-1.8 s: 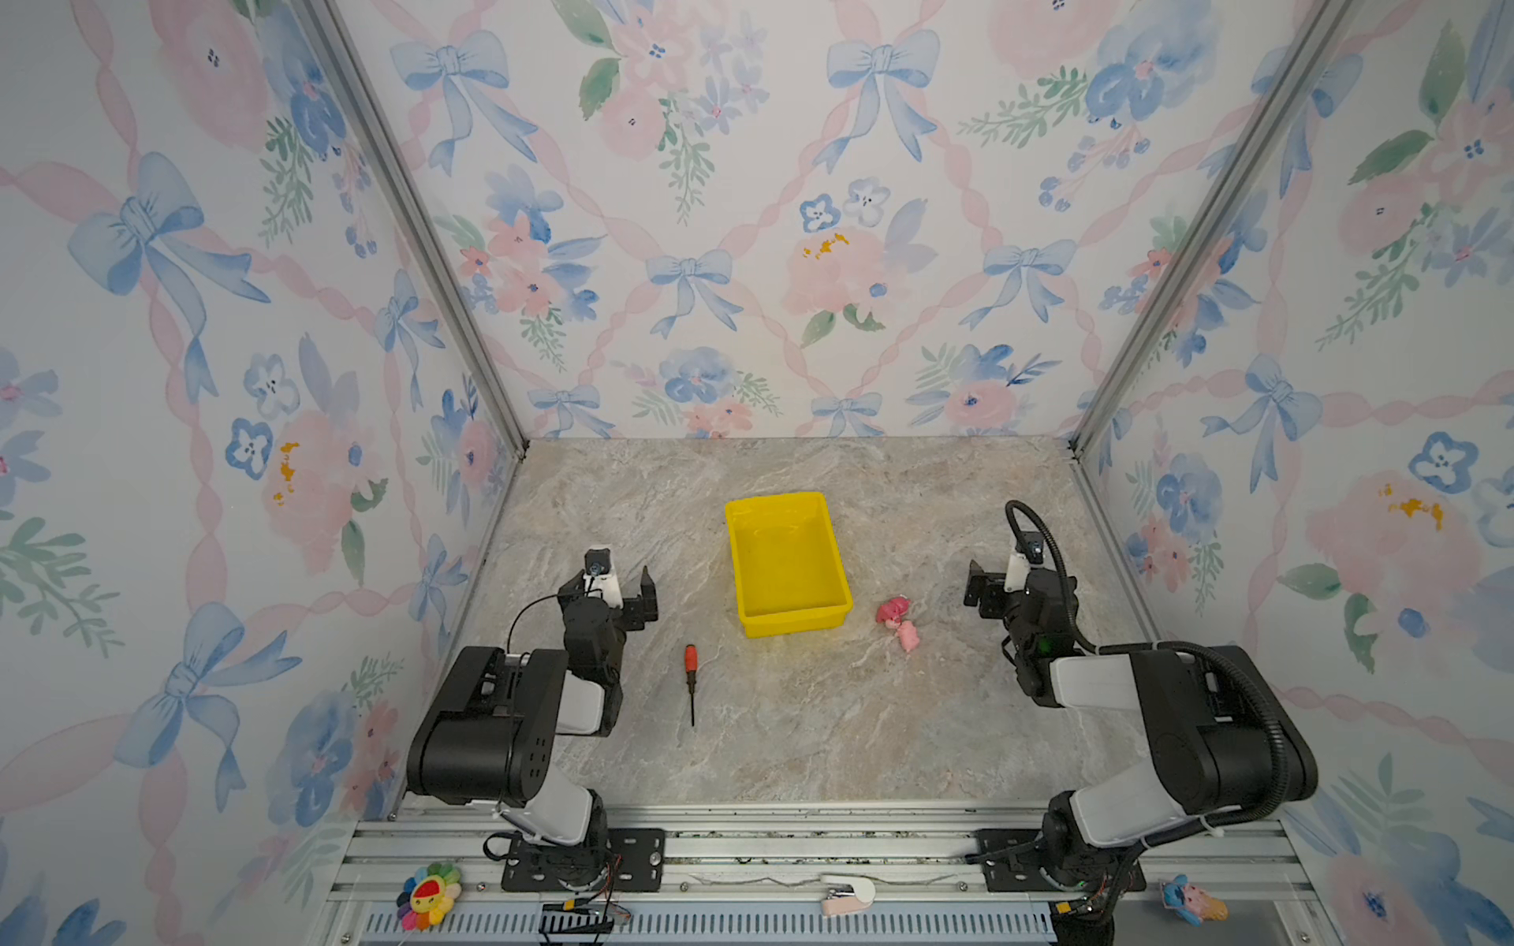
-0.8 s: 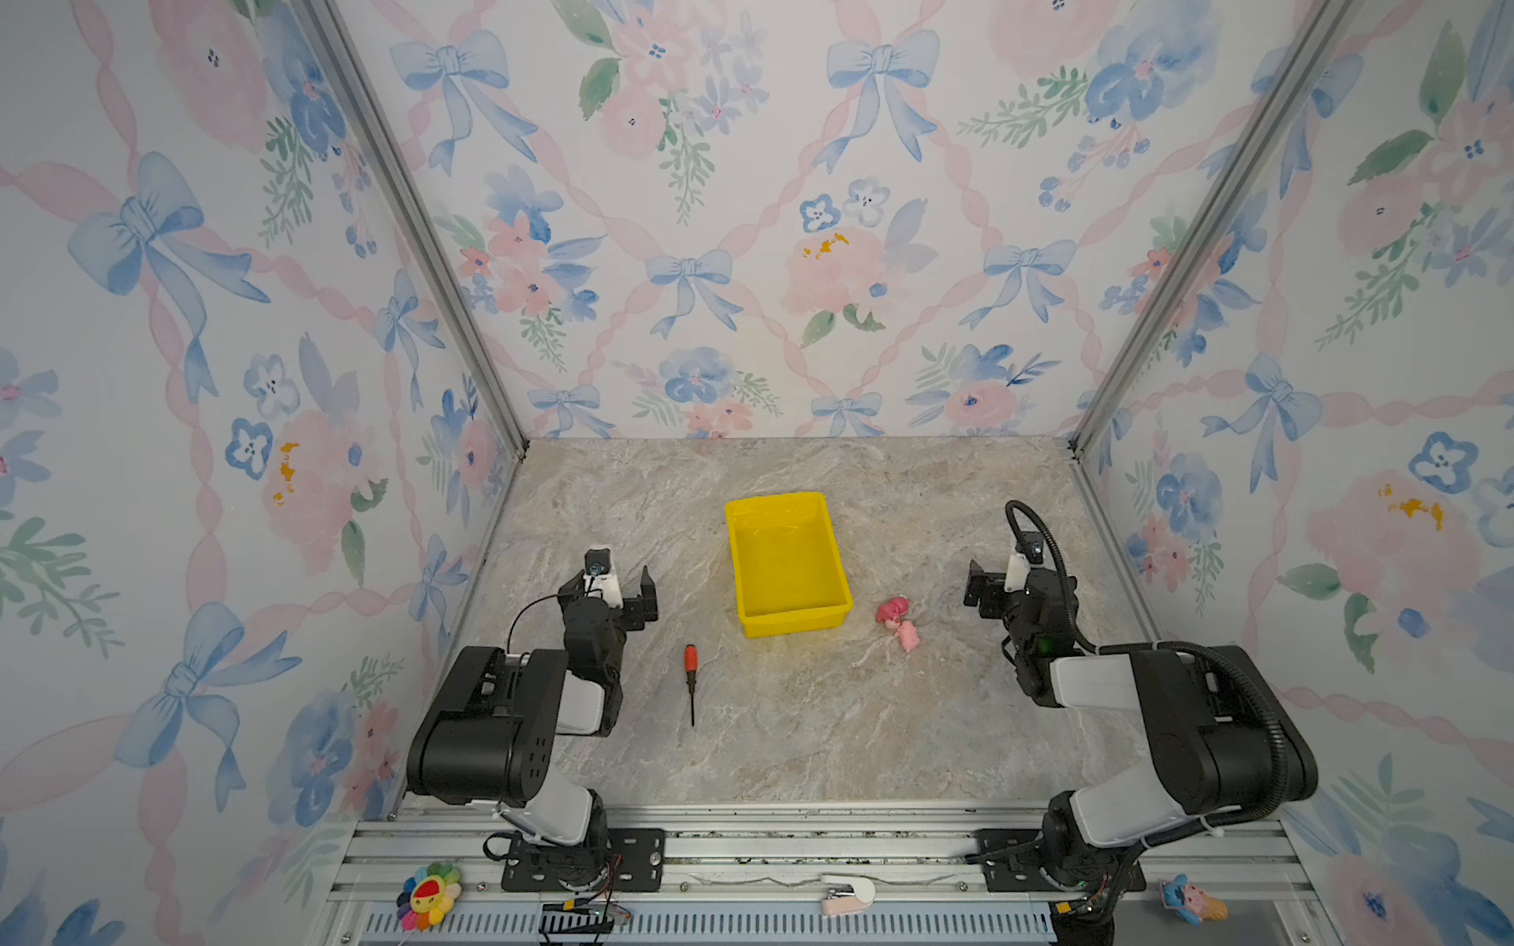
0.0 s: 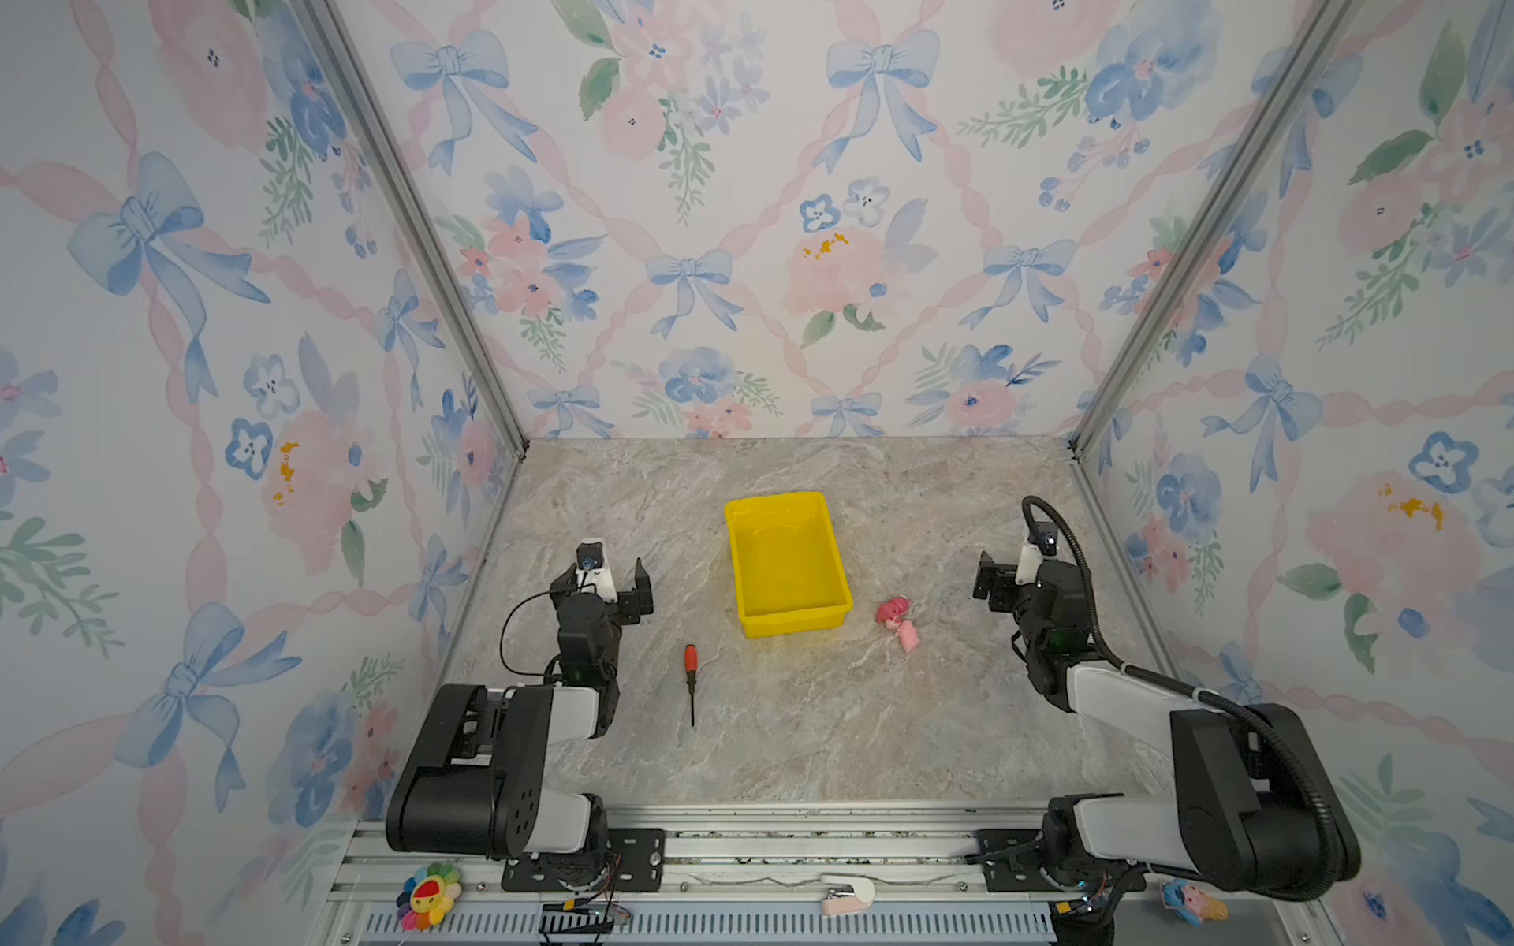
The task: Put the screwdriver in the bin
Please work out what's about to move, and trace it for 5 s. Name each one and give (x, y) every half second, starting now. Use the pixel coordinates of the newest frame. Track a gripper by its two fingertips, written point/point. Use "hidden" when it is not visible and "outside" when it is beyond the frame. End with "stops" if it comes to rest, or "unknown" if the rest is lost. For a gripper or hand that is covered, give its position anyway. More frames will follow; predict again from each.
screwdriver with orange handle: (691, 681) (691, 681) (691, 681) (691, 681) (691, 681) (691, 681) (689, 681) (694, 653) (718, 587) (744, 557) (767, 559)
left gripper: (575, 563)/(639, 561) (554, 537)/(620, 532) (589, 565)/(649, 563) (625, 593)/(678, 594) (654, 634)/(699, 636) (676, 658)/(701, 659) (679, 662)/(699, 662) (683, 632)/(704, 632) (706, 567)/(727, 567) (733, 538)/(754, 538) (757, 540)/(777, 540)
right gripper: (984, 553)/(1046, 553) (972, 542)/(1038, 542) (931, 564)/(992, 563) (891, 587)/(946, 585) (875, 602)/(930, 600) (883, 605)/(938, 603) (894, 602)/(949, 600) (902, 601)/(956, 598) stops

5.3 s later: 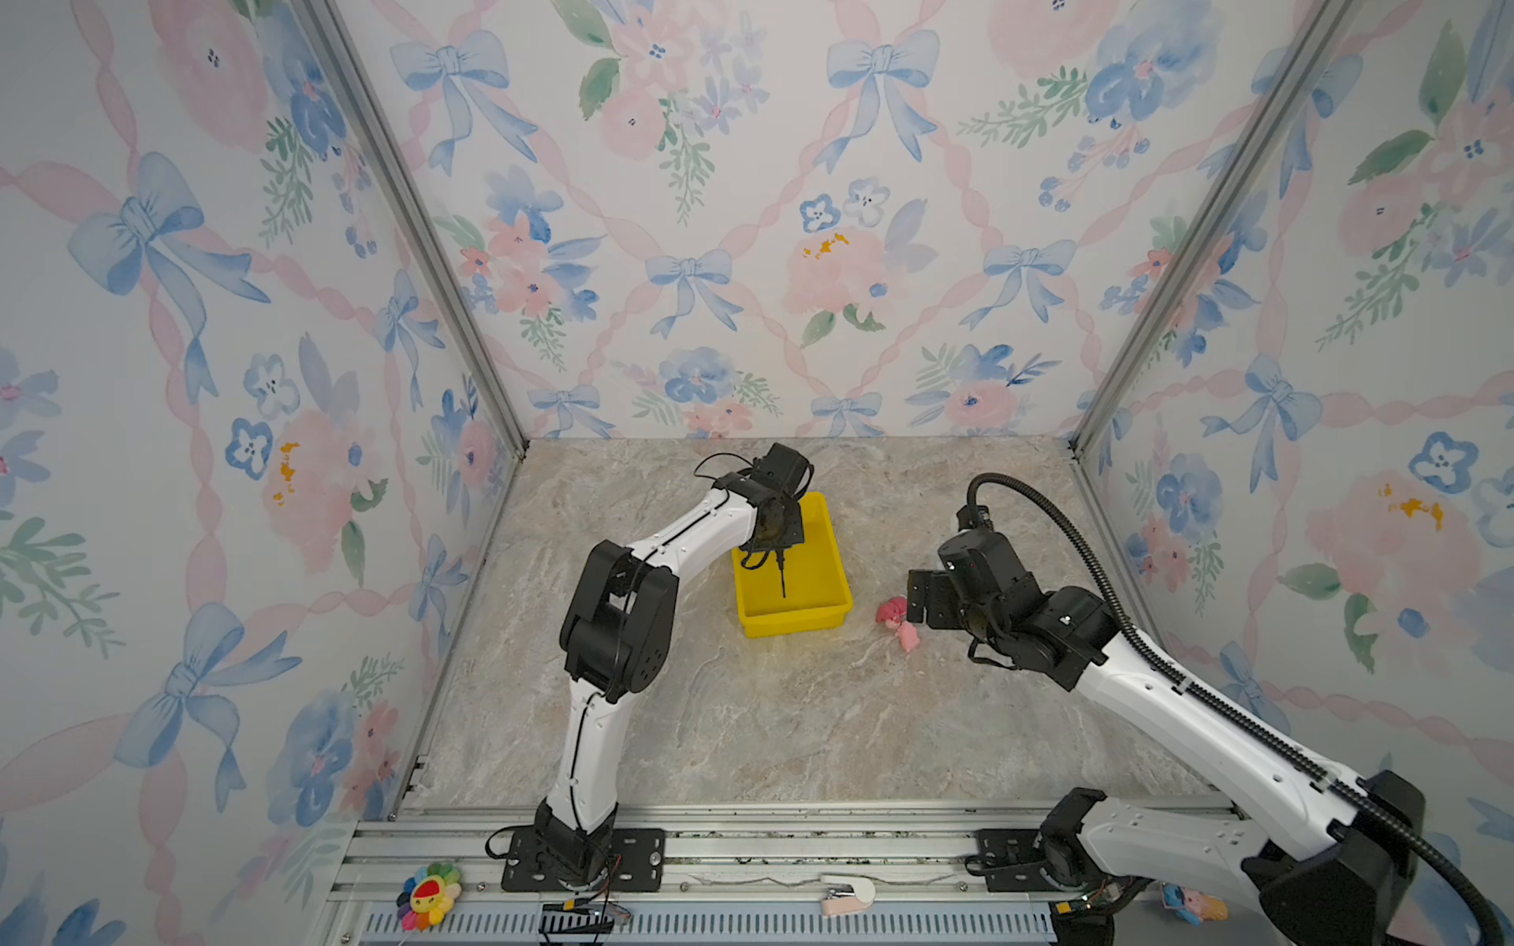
left gripper: (771, 542)/(790, 542) (769, 556)/(788, 556) (766, 561)/(785, 561) (766, 562)/(787, 562) (766, 563)/(788, 563) (766, 562)/(791, 562) (765, 559)/(796, 559) (761, 552)/(799, 552) (746, 549)/(792, 549) (692, 575)/(742, 577) (630, 593)/(684, 596)
right gripper: (913, 598)/(968, 596) (911, 598)/(965, 596) (913, 596)/(970, 594) (921, 596)/(978, 595) (928, 596)/(985, 596) (934, 598)/(991, 598) (941, 597)/(998, 598) (946, 603)/(1002, 605) (953, 613)/(1008, 616) (974, 614)/(1031, 621) (1017, 619)/(1080, 630)

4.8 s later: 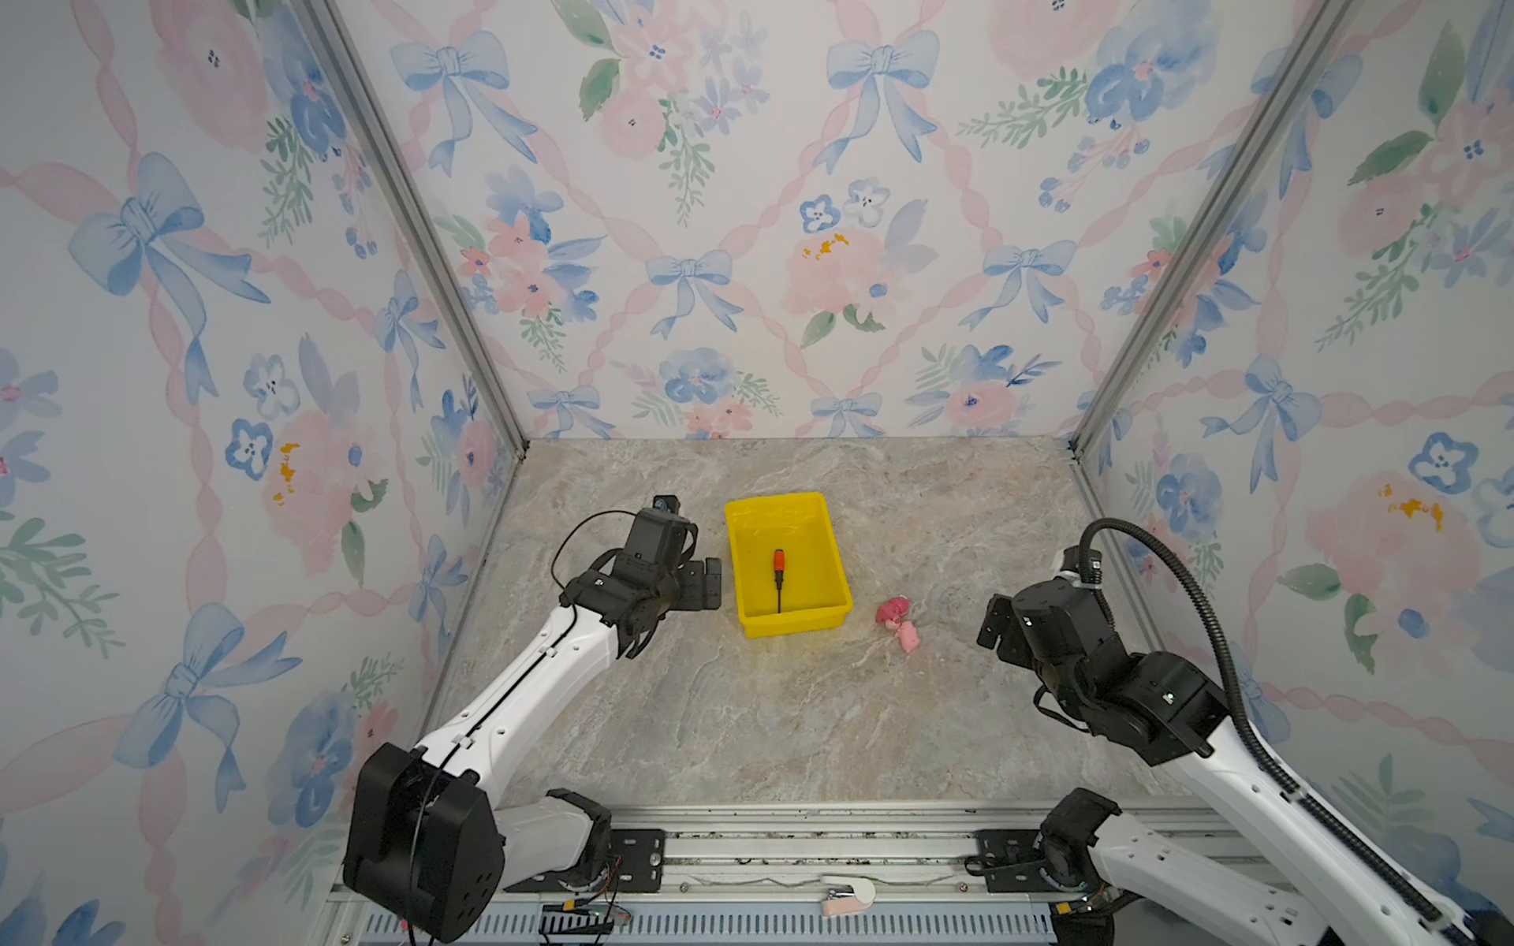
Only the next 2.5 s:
left gripper: (660, 591)/(712, 594) (590, 587)/(646, 587) (577, 597)/(638, 597) (576, 583)/(637, 582) (579, 570)/(640, 568) (584, 570)/(646, 568)
right gripper: (987, 615)/(1046, 624) (1031, 635)/(1096, 643) (1017, 633)/(1081, 637) (999, 606)/(1061, 607) (984, 582)/(1046, 582) (977, 575)/(1038, 575)

